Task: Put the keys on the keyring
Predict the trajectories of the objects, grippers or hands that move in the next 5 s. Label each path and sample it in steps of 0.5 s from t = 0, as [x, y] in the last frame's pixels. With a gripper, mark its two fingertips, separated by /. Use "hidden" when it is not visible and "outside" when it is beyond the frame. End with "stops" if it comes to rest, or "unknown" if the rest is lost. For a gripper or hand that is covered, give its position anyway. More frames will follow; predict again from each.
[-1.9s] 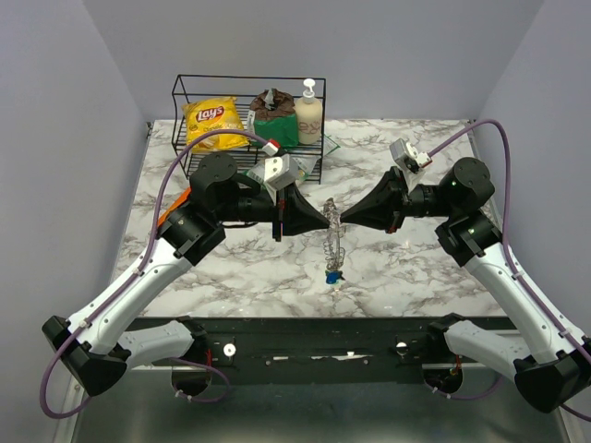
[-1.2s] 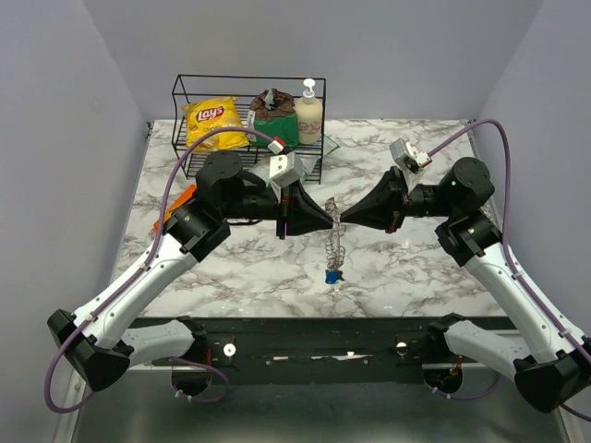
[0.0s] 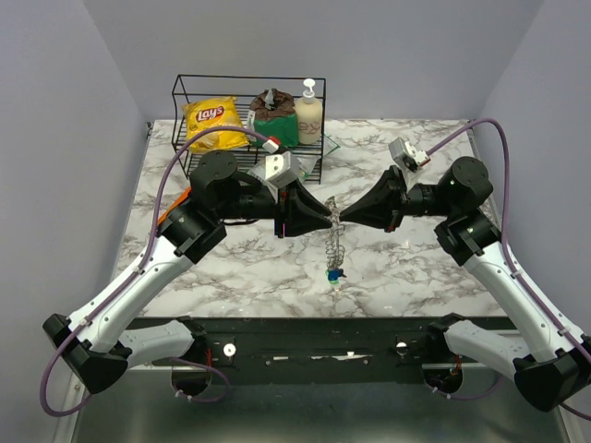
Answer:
metal disc with keyrings: [334, 234] [335, 233] [335, 234] [335, 234] [325, 236] [319, 237] [319, 233] [320, 232] [314, 267] [313, 277] [312, 281]
key with blue tag: [335, 274] [327, 275] [334, 276] [342, 275] [334, 273] [332, 273] [325, 272] [320, 273] [313, 308] [302, 315] [295, 318]
robot's left gripper: [332, 213]/[333, 222] [331, 208]/[333, 217] [334, 210]/[336, 217] [338, 216]/[338, 216] [333, 217]/[333, 217] [325, 215]/[325, 215] [327, 214]/[327, 214] [330, 213]/[330, 213] [331, 210]/[331, 210] [328, 220]/[328, 220] [317, 224]/[325, 237]
robot's right gripper: [340, 215]/[340, 215] [340, 215]/[340, 215] [340, 215]/[340, 215] [340, 215]/[340, 215] [342, 216]/[342, 196] [342, 217]/[345, 187] [338, 223]/[336, 199] [336, 225]/[332, 203] [331, 222]/[329, 208] [328, 219]/[328, 207] [330, 232]/[336, 224]

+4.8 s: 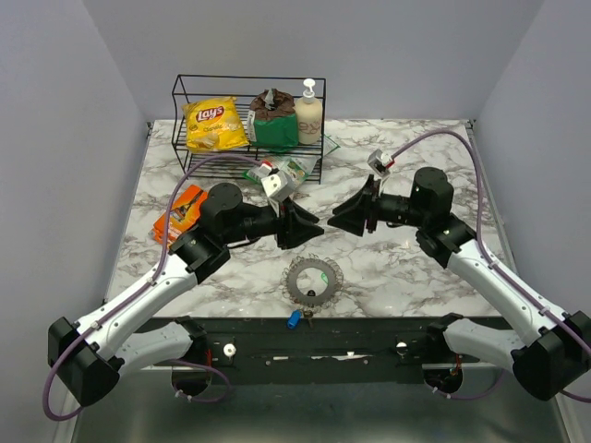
metal disc with keyrings: [312, 281] [312, 281] [312, 281] [312, 281] [312, 280] [310, 275] [309, 270] [323, 264] [328, 259] [328, 259] [318, 261]
key with blue tag: [295, 318] [295, 318] [295, 318] [295, 318] [296, 317] [297, 311] [299, 305] [317, 297] [333, 296] [333, 296] [321, 298]
robot's left gripper: [320, 220]/[325, 230] [313, 239]/[325, 251] [314, 248]/[328, 257] [314, 247]/[328, 256] [314, 247]/[328, 256] [315, 247]/[328, 256] [312, 243]/[324, 255] [302, 222]/[315, 237] [307, 233]/[310, 249] [314, 240]/[314, 252] [322, 243]/[322, 250]
robot's right gripper: [328, 221]/[332, 211] [336, 259]/[344, 253] [341, 290]/[349, 287] [338, 297]/[345, 295] [333, 298]/[340, 297] [332, 299]/[332, 299] [326, 272]/[326, 272] [323, 249]/[323, 249] stops

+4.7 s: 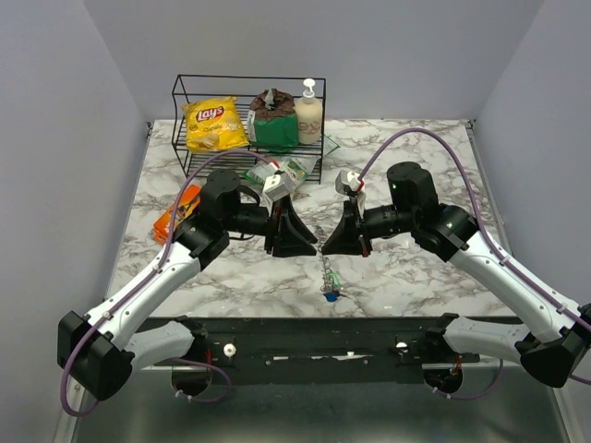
metal disc with keyrings: [325, 259] [313, 262] [316, 261] [325, 259] [316, 251] [311, 248] [314, 240] [319, 246] [323, 251] stops
key with blue tag: [331, 296] [313, 299] [316, 298] [314, 290] [316, 287] [319, 288] [311, 278] [307, 281] [308, 284] [314, 288] [319, 292]
robot's left gripper: [318, 241]/[317, 251] [322, 245]/[322, 248] [323, 247]/[323, 247] [320, 244]/[320, 244] [317, 237]/[317, 237] [311, 230]/[311, 230] [317, 226]/[317, 226] stops
robot's right gripper: [322, 250]/[322, 250] [321, 250]/[321, 250] [322, 251]/[322, 250] [332, 250]/[337, 221] [332, 244]/[339, 215] [330, 245]/[333, 216] [330, 248]/[326, 220] [325, 240]/[326, 218] [324, 235]/[325, 220] [322, 231]/[323, 224] [322, 228]/[322, 228]

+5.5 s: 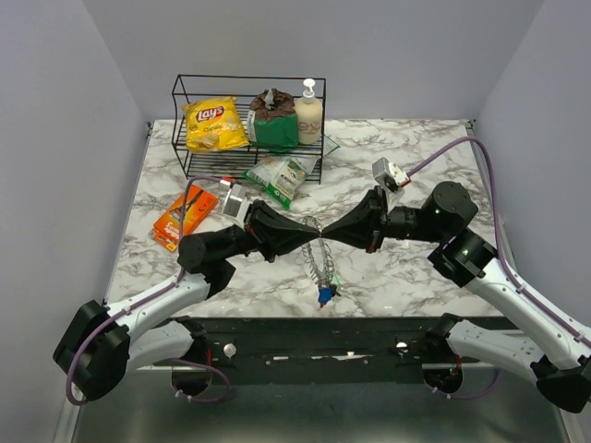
key with blue tag: [325, 295] [322, 295] [322, 290] [321, 292] [320, 296] [320, 294] [319, 294] [320, 292] [323, 289] [322, 288] [319, 283]
robot's left gripper: [318, 230]/[318, 230] [312, 226]/[311, 236] [321, 213]/[323, 237] [319, 230]/[320, 245] [322, 235]/[323, 247] [327, 240]/[327, 246] [329, 245]/[329, 245] [329, 245]/[329, 245] [325, 243]/[325, 243] [320, 236]/[320, 236] [308, 230]/[308, 230]
robot's right gripper: [323, 229]/[323, 229] [324, 236]/[324, 236] [326, 237]/[326, 237] [327, 240]/[327, 240] [327, 242]/[327, 242] [327, 242]/[327, 242] [328, 241]/[328, 241] [336, 242]/[343, 212] [337, 236]/[350, 203] [339, 237]/[355, 209] [336, 248]/[351, 225]

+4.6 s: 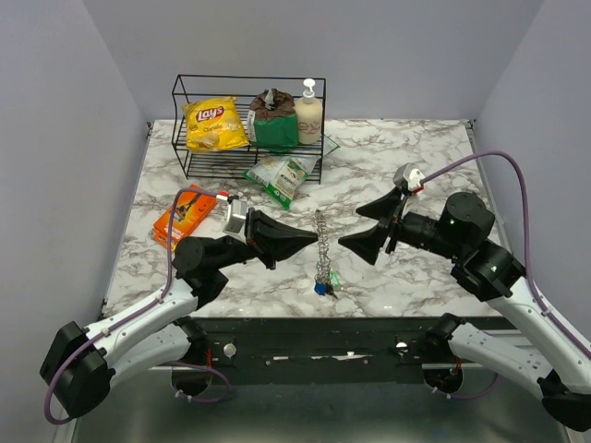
metal disc with keyrings: [322, 246] [316, 239] [305, 236] [303, 236] [301, 236] stops
key with blue tag: [321, 288] [319, 281] [310, 276] stops
robot's left gripper: [317, 235]/[317, 235] [306, 228]/[306, 228] [296, 224]/[296, 224] stops
robot's right gripper: [340, 237]/[356, 210] [335, 251]/[350, 229] [326, 267]/[342, 254] [329, 279]/[345, 271] [324, 286]/[336, 280] [324, 284]/[331, 280] [320, 272]/[326, 268] [320, 274]/[328, 270] [327, 288]/[333, 286] stops

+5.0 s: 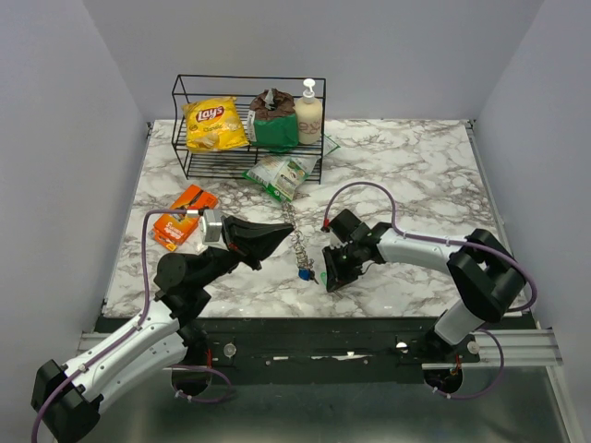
metal disc with keyrings: [296, 236] [296, 237] [296, 240] [295, 242] [292, 243] [295, 249] [298, 255] [301, 259] stops
key with green tag: [326, 281] [325, 280] [326, 276] [328, 264] [329, 260] [323, 260] [318, 260] [313, 260] [311, 260] stops
key with blue tag: [306, 275] [305, 276] [305, 277] [305, 279] [301, 280] [301, 286] [300, 291] [300, 296] stops
robot's left gripper: [292, 225]/[292, 225] [292, 226]/[292, 226] [293, 228]/[293, 228] [294, 232]/[294, 232] [291, 234]/[291, 234] [295, 244]/[295, 244] [299, 249]/[299, 249] [302, 251]/[302, 251] stops
robot's right gripper: [328, 289]/[333, 288] [328, 289]/[328, 289] [330, 280]/[330, 280] [331, 257]/[331, 257] [333, 258]/[333, 258] [330, 259]/[330, 259] [317, 251]/[317, 251] [314, 253]/[314, 253] stops

